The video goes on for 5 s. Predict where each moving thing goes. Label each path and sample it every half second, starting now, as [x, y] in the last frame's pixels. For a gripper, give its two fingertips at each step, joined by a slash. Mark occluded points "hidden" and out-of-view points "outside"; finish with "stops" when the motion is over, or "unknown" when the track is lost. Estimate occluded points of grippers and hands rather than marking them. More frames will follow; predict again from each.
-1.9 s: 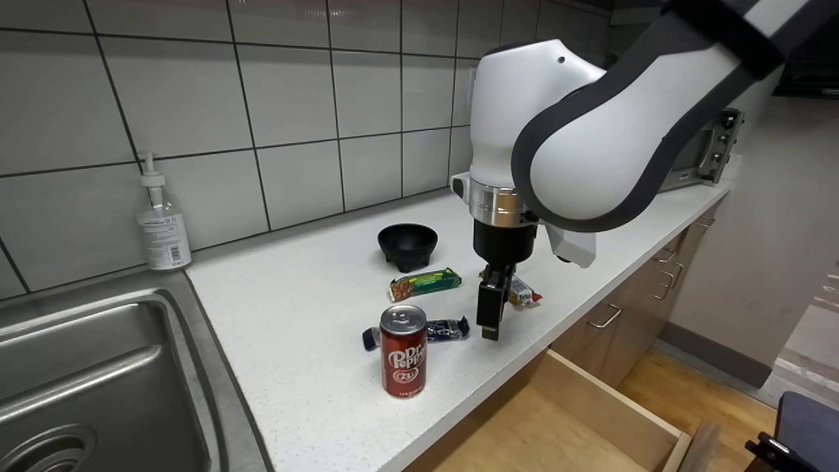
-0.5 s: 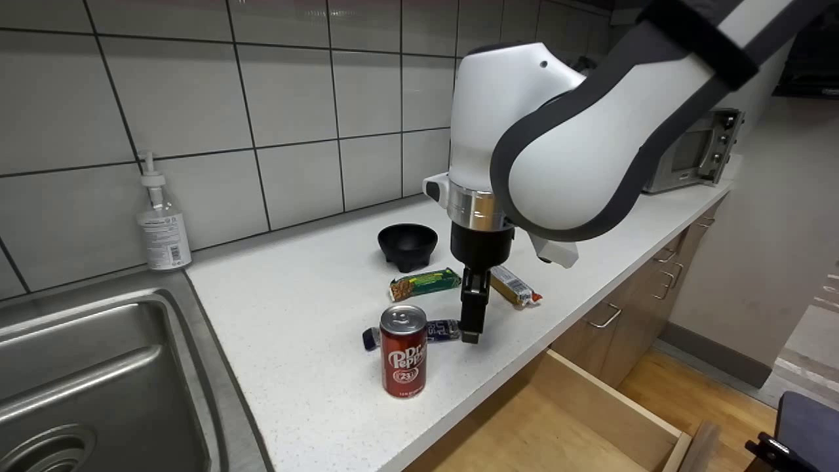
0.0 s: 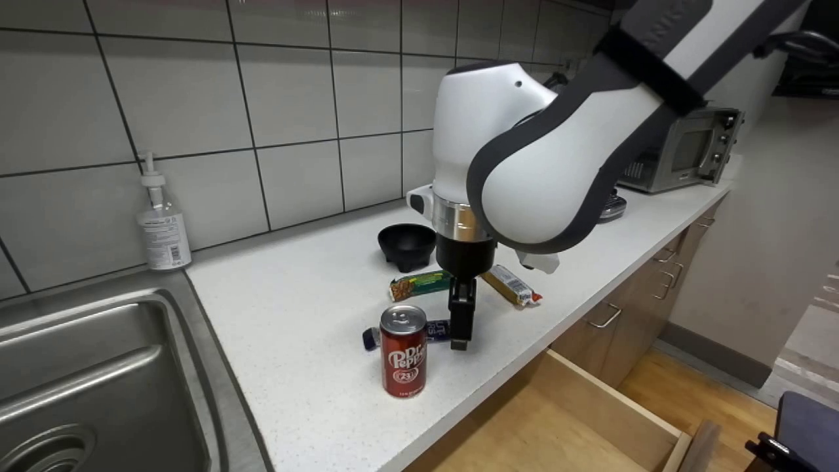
dark blue snack bar: [416, 333] [416, 333] [415, 329] [414, 318] [413, 305] [417, 292] [447, 295] [489, 315] [523, 347] [552, 375] [563, 391]
gripper: [458, 303]/[460, 346] [444, 307]/[446, 349] [434, 311]/[436, 350] [428, 319]/[429, 334] [424, 301]/[424, 315] [428, 288]/[428, 301] [458, 289]/[460, 303] [501, 309]/[503, 324] [539, 347]/[544, 363] [564, 369]/[571, 386] [572, 381]/[584, 398]

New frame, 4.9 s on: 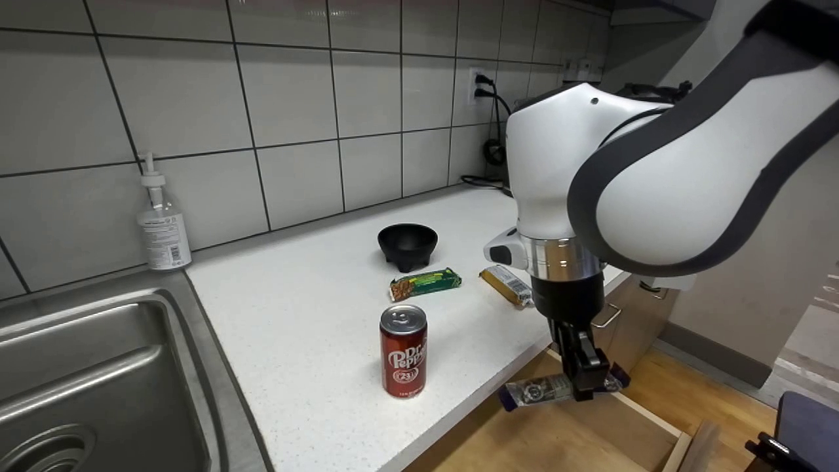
dark blue snack bar: [562, 387] [565, 403] [559, 425] [545, 465] stops
gripper: [572, 378]/[582, 396] [573, 390]/[588, 407] [567, 404]/[584, 420] [543, 384]/[583, 419] [516, 350]/[559, 388] [488, 305]/[523, 339] [458, 280]/[489, 310] [438, 275]/[467, 300] [422, 269]/[451, 291] [417, 271]/[446, 292] [413, 271]/[442, 292]

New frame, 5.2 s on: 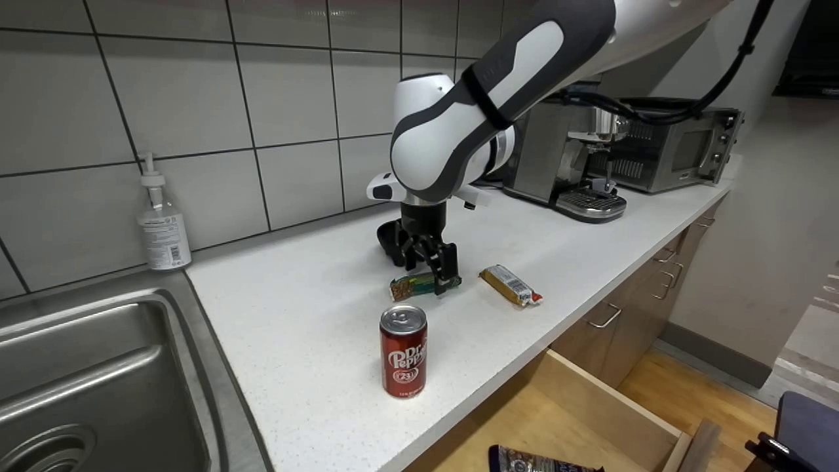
green granola bar: [425, 283] [425, 283] [424, 282] [421, 278] [418, 259] [427, 257] [440, 263] [463, 276] [505, 306] [553, 346] [585, 384]
gripper: [412, 271]/[441, 291] [411, 274]/[440, 294] [416, 280]/[432, 291] [416, 278]/[428, 286] [411, 257]/[423, 265] [412, 245]/[425, 254] [430, 256]/[443, 267] [453, 273]/[465, 285] [495, 301]/[508, 316] [543, 342]/[559, 360] [577, 382]/[599, 402]

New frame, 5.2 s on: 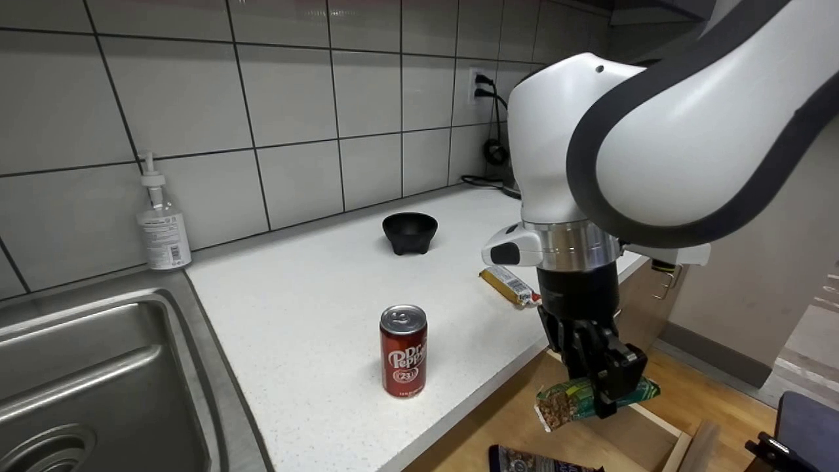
green granola bar: [595, 397] [581, 421] [566, 434] [552, 460] stops
gripper: [580, 391]/[604, 411] [566, 414]/[592, 433] [550, 429]/[578, 447] [528, 404]/[587, 440] [518, 365]/[574, 402] [518, 323]/[566, 358] [506, 286]/[525, 320] [506, 273]/[501, 307] [505, 279]/[490, 311] [502, 278]/[482, 306] [498, 265]/[479, 289]

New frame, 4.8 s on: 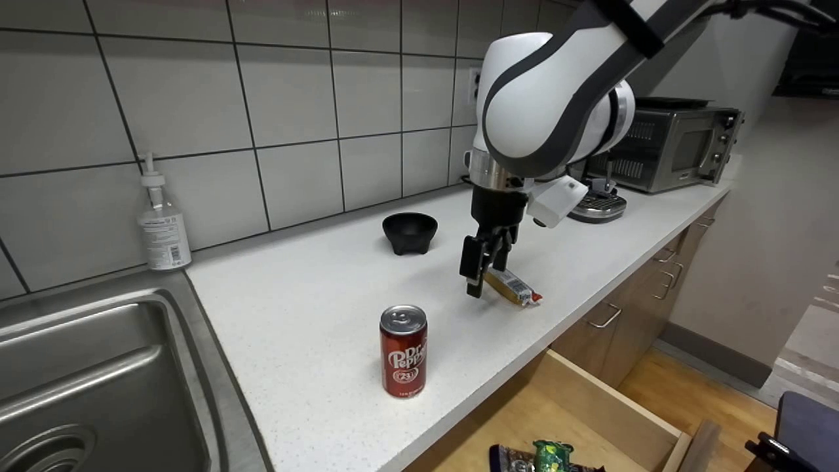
yellow and white snack bar: [510, 286] [510, 286] [510, 286] [510, 286] [510, 286] [510, 286] [509, 285] [506, 281] [504, 286] [513, 302] [534, 330]
gripper: [497, 270]/[477, 295] [503, 262]/[486, 285] [509, 265]/[491, 287] [510, 264]/[490, 285] [516, 271]/[491, 289] [517, 277]/[492, 293] [510, 281]/[497, 289] [509, 276]/[496, 284] [502, 276]/[489, 285] [513, 292]/[500, 303] [532, 320]/[517, 333]

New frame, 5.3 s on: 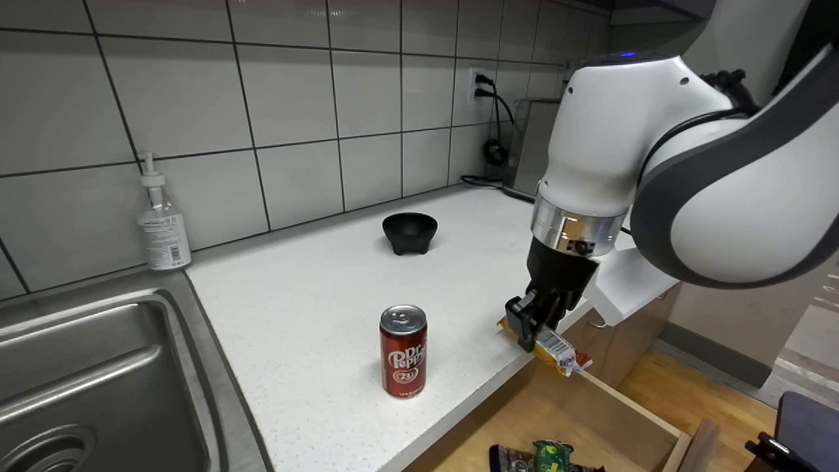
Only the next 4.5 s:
yellow and white snack bar: [544, 346] [576, 388] [595, 424] [596, 438] [585, 457] [581, 463] stops
gripper: [543, 332]/[525, 346] [576, 376]/[555, 389] [591, 405]/[566, 417] [594, 420]/[567, 431] [603, 423]/[559, 440] [601, 415]/[548, 443] [612, 429]/[569, 469] [662, 442]/outside outside outside

